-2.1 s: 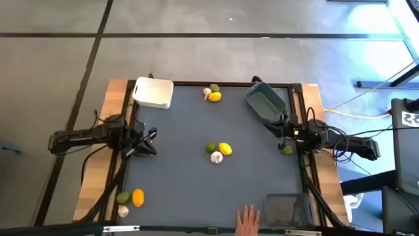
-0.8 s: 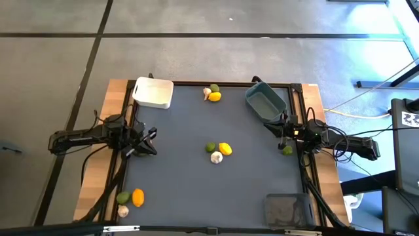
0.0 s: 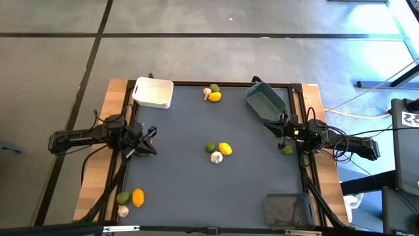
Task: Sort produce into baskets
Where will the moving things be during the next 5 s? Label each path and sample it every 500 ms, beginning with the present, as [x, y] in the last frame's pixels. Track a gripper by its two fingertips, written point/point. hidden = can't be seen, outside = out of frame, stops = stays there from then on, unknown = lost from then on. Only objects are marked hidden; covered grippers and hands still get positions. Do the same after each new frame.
robot's left gripper: [156, 154]/[156, 154] [160, 146]/[160, 146] [164, 122]/[164, 123] [169, 123]/[169, 124] [177, 127]/[177, 127] [191, 136]/[191, 136] [194, 137]/[194, 137] [194, 137]/[194, 137] [194, 137]/[194, 137] stops
robot's right gripper: [264, 124]/[264, 123] [264, 123]/[264, 123] [262, 123]/[263, 122] [253, 124]/[253, 123] [241, 129]/[241, 129] [233, 140]/[232, 139] [229, 139]/[229, 138] [227, 142]/[227, 137] [224, 145]/[226, 134] [224, 153]/[226, 143] [224, 154]/[227, 145]

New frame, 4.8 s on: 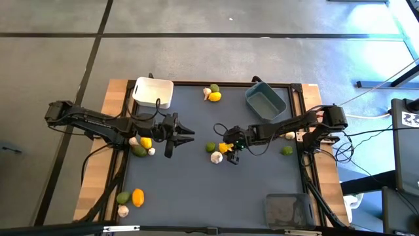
yellow lemon: [225, 149] [225, 148] [228, 142] [238, 130] [249, 109] [256, 97] [255, 99] [253, 100] stops
robot's right gripper: [224, 154]/[227, 144] [225, 152]/[226, 146] [228, 146]/[229, 141] [239, 134]/[241, 128] [249, 113]/[253, 108] [254, 101]/[258, 98] [252, 103]/[256, 100] [251, 104]/[255, 100] [251, 102]/[258, 95] [257, 109]/[263, 101] [269, 127]/[276, 121]

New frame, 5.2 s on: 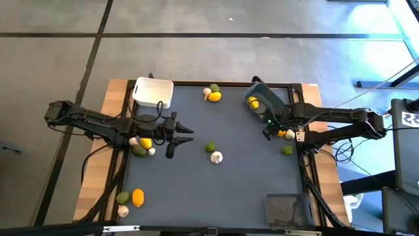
yellow lemon: [280, 130] [280, 130] [280, 130] hidden hidden hidden hidden [262, 115] [259, 104] hidden hidden
robot's right gripper: [271, 130]/[279, 124] [275, 132]/[283, 127] [277, 133]/[285, 128] [275, 133]/[284, 129] [275, 131]/[282, 128] [275, 130]/[281, 127] [267, 132]/[273, 128] [260, 121]/[266, 116] [266, 106]/[273, 102] [262, 105]/[268, 102] [260, 113]/[266, 109]

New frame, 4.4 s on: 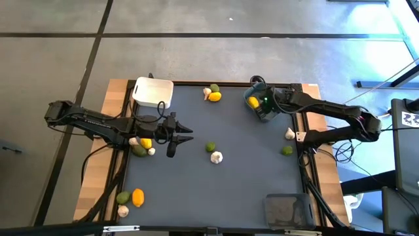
robot's left gripper: [193, 133]/[193, 138] [193, 132]/[193, 138] [193, 132]/[193, 138] [193, 133]/[193, 138] [194, 129]/[194, 138] [202, 135]/[203, 145] [208, 137]/[209, 147] [212, 141]/[212, 151] [213, 143]/[212, 150] [213, 145]/[213, 147] [212, 146]/[212, 146]
robot's right gripper: [263, 105]/[269, 101] [260, 112]/[265, 108] [260, 114]/[266, 109] [256, 108]/[263, 101] [223, 120]/[226, 109] [220, 146]/[222, 134] [220, 149]/[224, 137] stops

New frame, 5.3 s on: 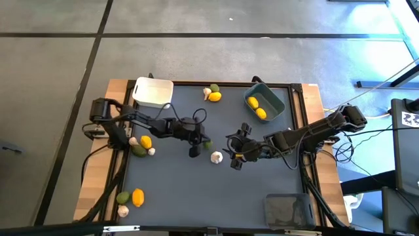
green lime: [208, 144] [200, 134] [201, 130] [203, 129] [203, 129] [204, 129] [203, 126] [195, 116] [177, 99] [164, 88] [164, 87]
robot's left gripper: [210, 139]/[210, 139] [203, 130]/[203, 130] [199, 125]/[199, 125] [200, 121]/[200, 123] [201, 122]/[204, 131] [202, 125]/[205, 134] [204, 126]/[206, 132] [194, 113]/[196, 119] [173, 93]/[177, 98] [159, 84]/[164, 88] [162, 88]/[167, 92]

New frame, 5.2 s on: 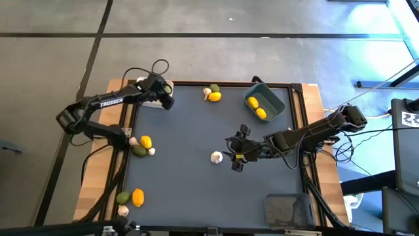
white basket: [153, 92] [155, 94] [156, 94] [156, 95] [156, 95] [156, 95] [156, 95] [156, 95] [156, 95] [157, 98] [158, 103]
robot's left gripper: [163, 92]/[167, 95] [162, 96]/[167, 100] [161, 96]/[167, 101] [160, 93]/[167, 98] [159, 92]/[166, 97] [157, 94]/[163, 99] [156, 97]/[162, 101] [156, 97]/[163, 101] [154, 96]/[164, 102] [155, 101]/[165, 108] [158, 104]/[167, 112]

